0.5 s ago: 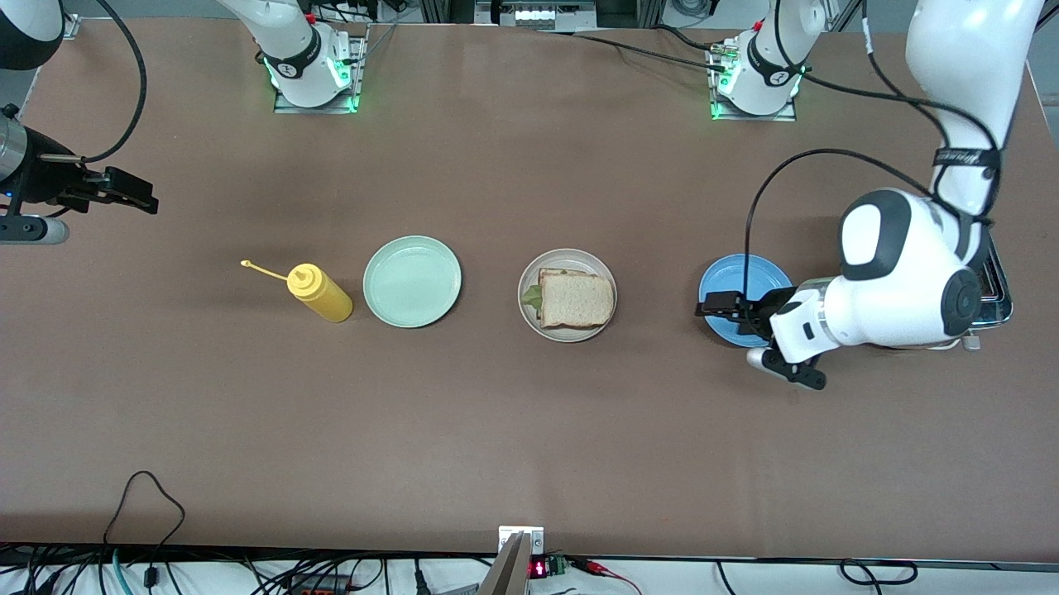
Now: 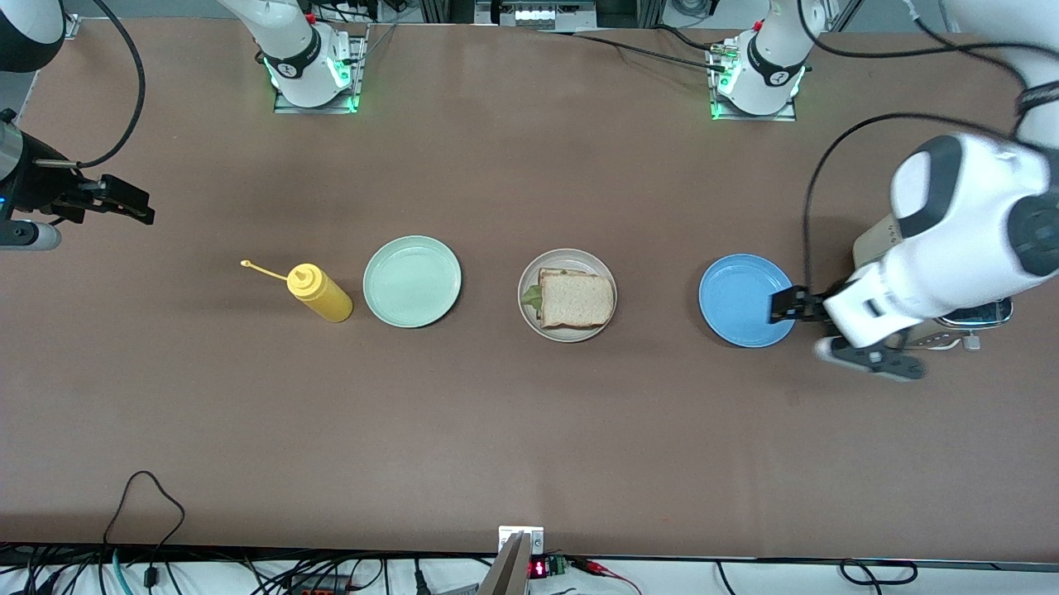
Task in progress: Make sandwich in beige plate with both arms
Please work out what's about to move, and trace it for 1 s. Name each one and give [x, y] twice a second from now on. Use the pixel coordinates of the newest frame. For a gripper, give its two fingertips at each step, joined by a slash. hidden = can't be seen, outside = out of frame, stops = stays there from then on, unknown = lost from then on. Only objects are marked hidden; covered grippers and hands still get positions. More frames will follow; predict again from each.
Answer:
robot's left gripper: [776, 318]/[829, 332] [907, 256]/[975, 261] [903, 214]/[971, 214]

